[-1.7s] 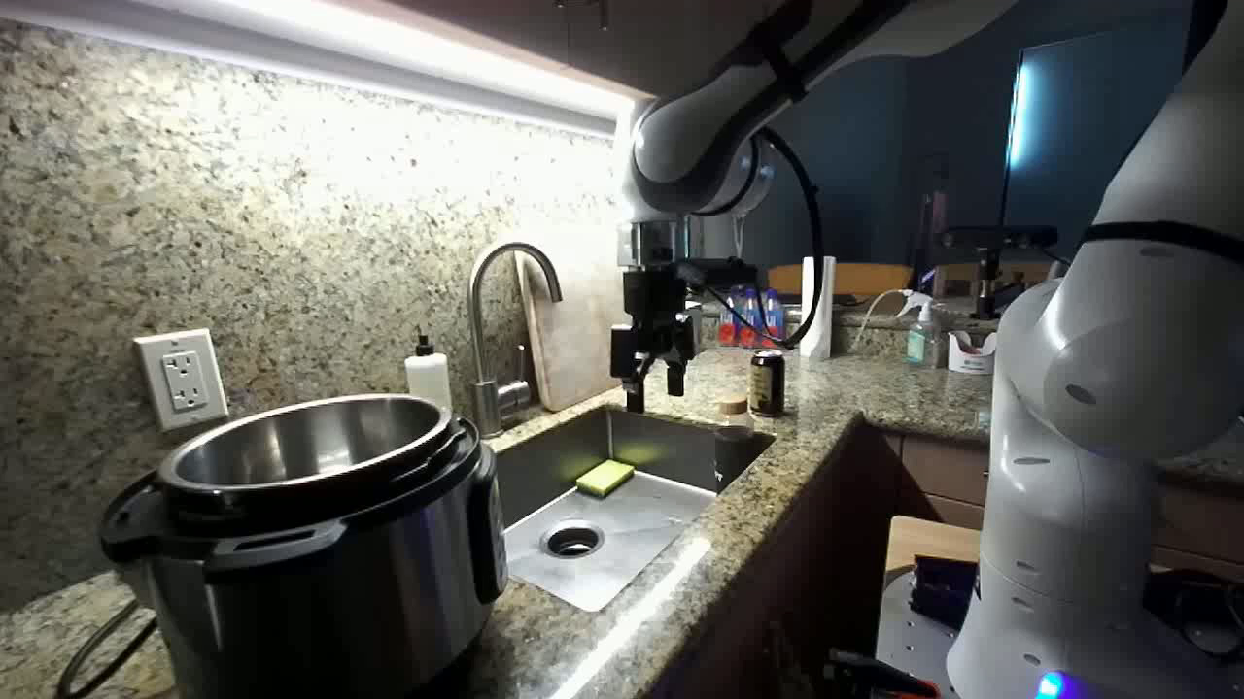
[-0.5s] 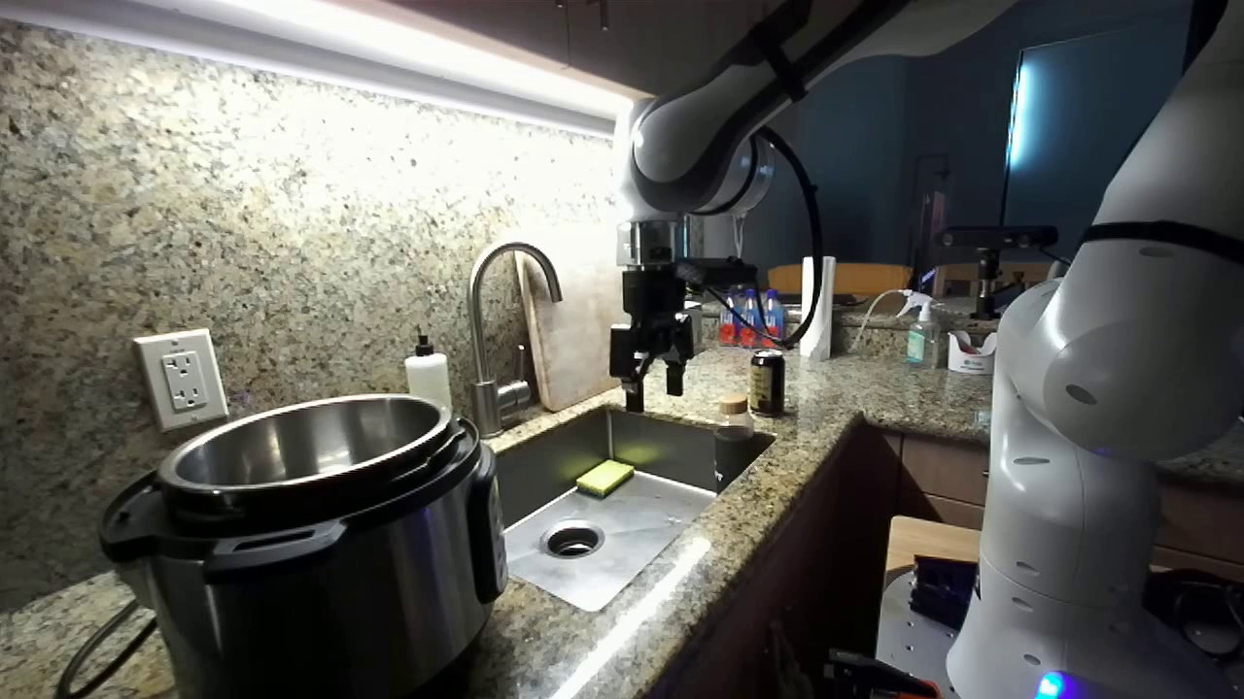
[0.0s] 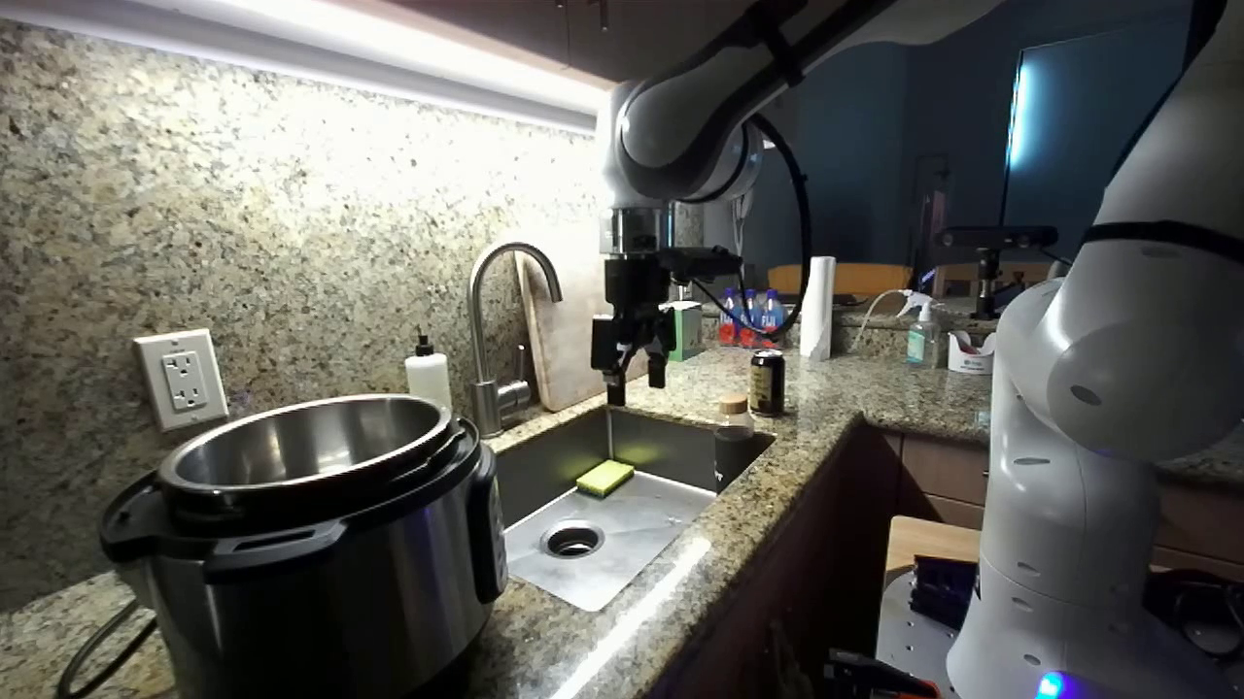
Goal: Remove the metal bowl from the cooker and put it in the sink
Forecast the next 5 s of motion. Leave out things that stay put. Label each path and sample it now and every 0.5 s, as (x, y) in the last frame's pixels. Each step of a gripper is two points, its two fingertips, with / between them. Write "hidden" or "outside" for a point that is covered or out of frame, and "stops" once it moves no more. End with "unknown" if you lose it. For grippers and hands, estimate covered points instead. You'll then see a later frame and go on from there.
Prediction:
gripper: (657, 388)/(619, 406) (622, 376)/(576, 390) (583, 362)/(530, 377) (525, 344)/(461, 355) (460, 341)/(381, 351) (425, 371)/(339, 385) (431, 386)/(347, 402) (439, 401)/(373, 418) (444, 412)/(418, 419) (438, 409)/(426, 413) (433, 406)/(421, 409)

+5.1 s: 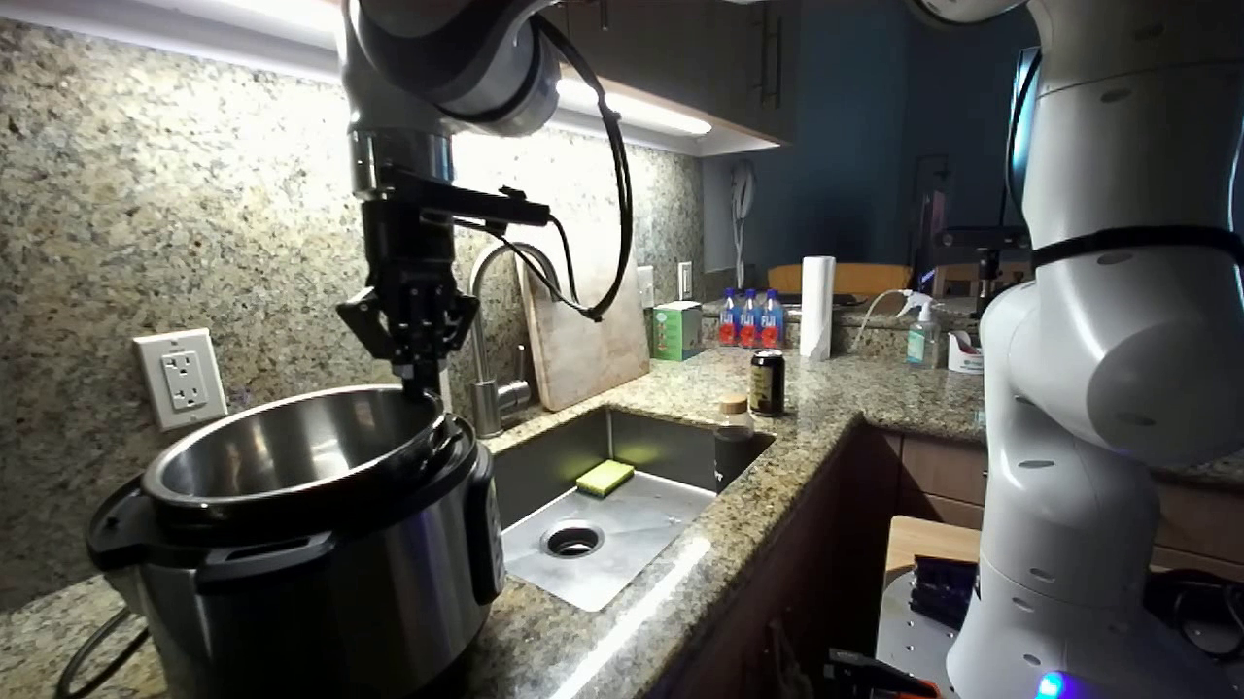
metal bowl: (301, 493) (287, 491) (271, 449) (274, 453) (289, 490) (295, 505) stops
gripper: (430, 401)/(419, 405) (418, 390)/(406, 393) (399, 346)/(388, 348) (344, 281)/(333, 280) (306, 237)/(293, 235) (318, 245)/(294, 240) (409, 280)/(338, 267) (472, 329)/(382, 317) (477, 386)/(389, 367) (462, 410)/(374, 385) (451, 421)/(364, 391)

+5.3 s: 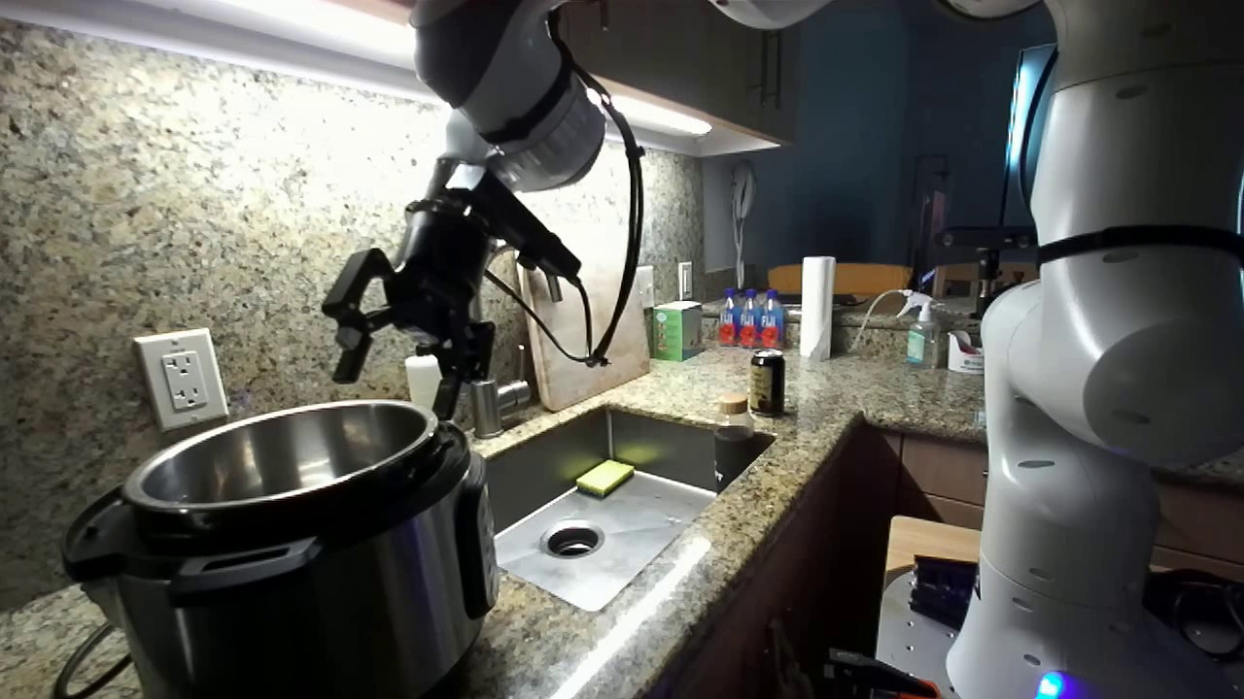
metal bowl: (292, 505) (292, 505) (284, 507) (274, 501) (274, 495) (274, 478) (269, 453) (261, 426) (255, 407) (261, 388) (312, 340)
gripper: (440, 421)/(351, 389) (436, 429)/(347, 397) (424, 440)/(373, 423) (396, 432)/(389, 430) (387, 425)/(380, 423) (381, 411)/(376, 409) (375, 383)/(369, 381) (345, 329)/(339, 326) (332, 313)/(325, 310) (332, 277)/(325, 273) (359, 230)/(353, 226)

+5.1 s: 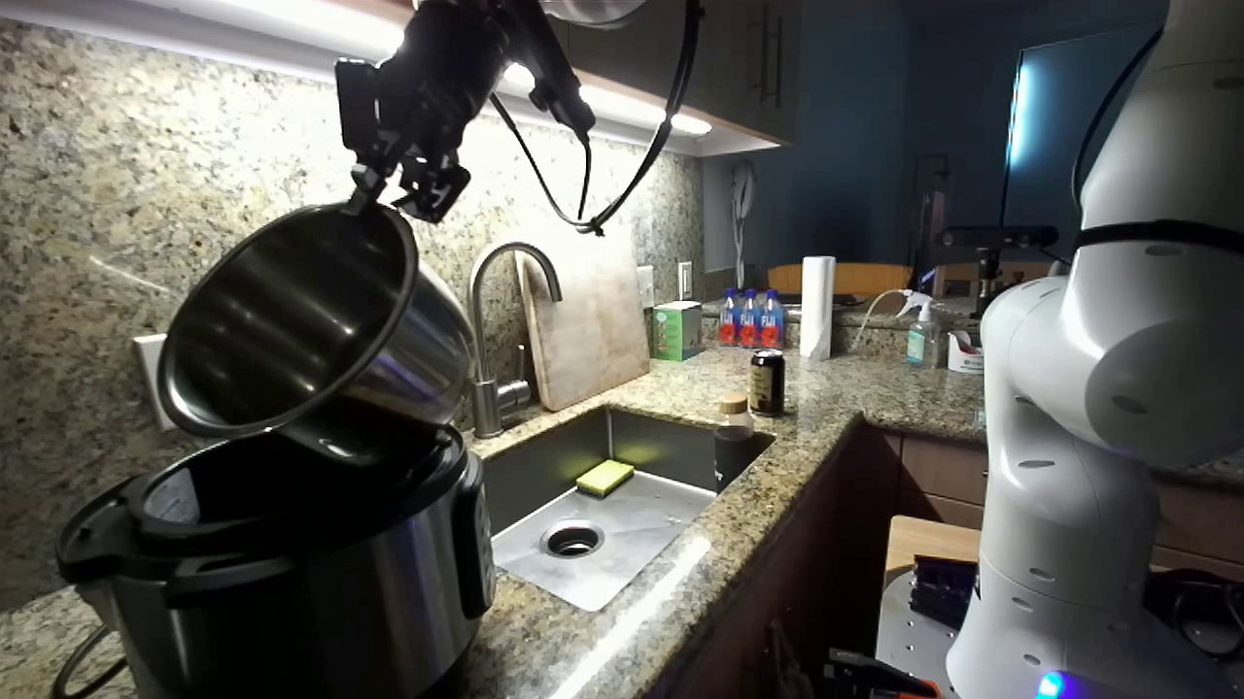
metal bowl: (319, 334) (332, 327) (346, 318) (351, 333) (356, 348) (361, 351) (376, 348) (397, 341) (418, 333) (438, 329) (457, 330)
gripper: (363, 229)/(357, 226) (379, 226)/(373, 222) (389, 219)/(384, 215) (402, 230)/(396, 227) (435, 260)/(430, 256) (438, 263)/(432, 260) (462, 264)/(457, 261) (494, 257)/(489, 254) (497, 255)/(492, 252) (507, 255)/(503, 252) (520, 255)/(516, 252)

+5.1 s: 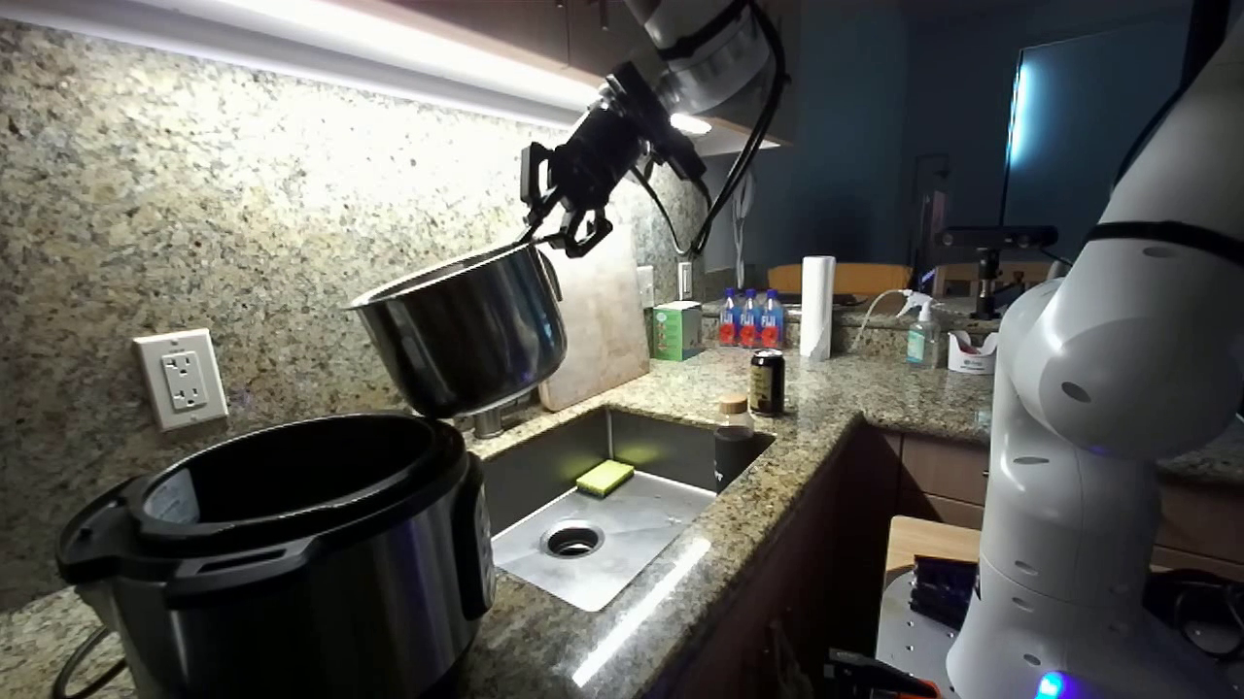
metal bowl: (463, 330) (516, 369) (554, 393) (567, 389) (581, 390) (599, 407) (609, 423) (611, 427) stops
gripper: (524, 255)/(520, 252) (547, 298)/(543, 295) (558, 314)/(554, 311) (573, 311)/(569, 308) (587, 314)/(584, 312) (603, 334)/(600, 331) (613, 356)/(609, 354) (613, 358)/(610, 356) stops

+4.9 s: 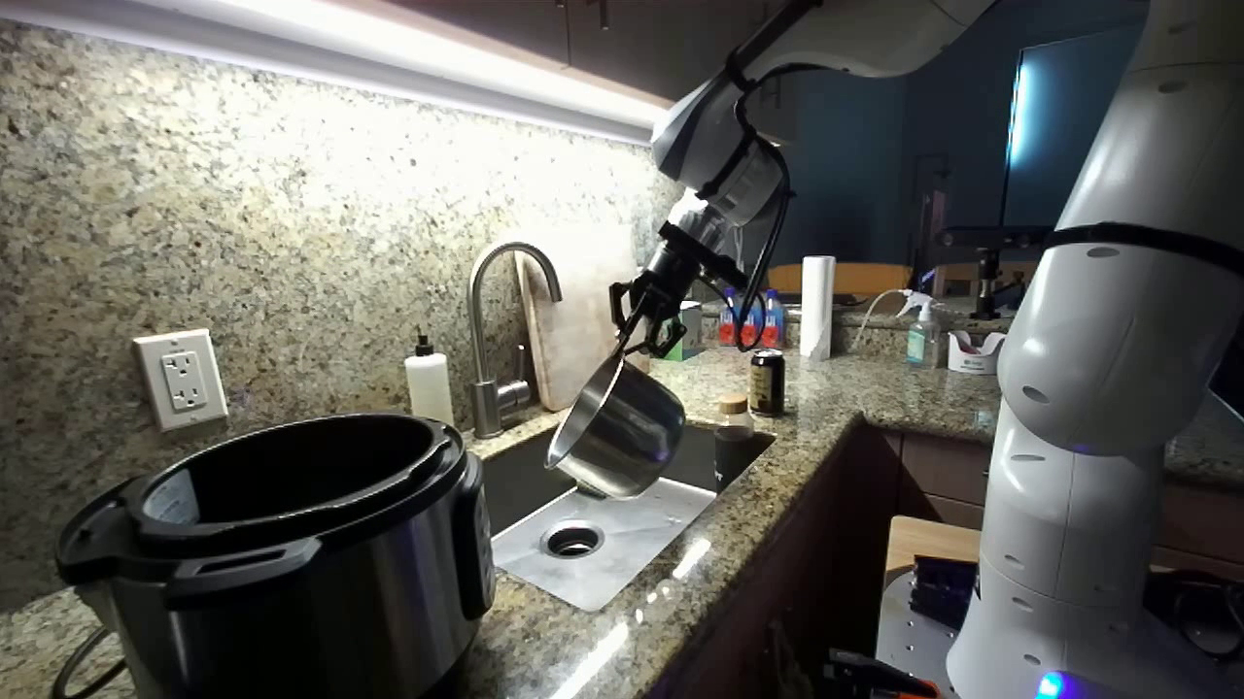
metal bowl: (618, 429) (617, 430) (602, 437) (573, 438) (572, 456) (573, 470) (572, 480) (572, 490) (577, 498) (582, 507) (587, 515)
gripper: (619, 363)/(615, 362) (619, 364)/(616, 363) (608, 369)/(605, 367) (587, 366)/(584, 363) (586, 395)/(584, 392) (589, 408)/(587, 405) (583, 421)/(581, 418) (587, 430)/(584, 428) (593, 438)/(583, 428) (602, 439)/(575, 411) (608, 437)/(572, 400)

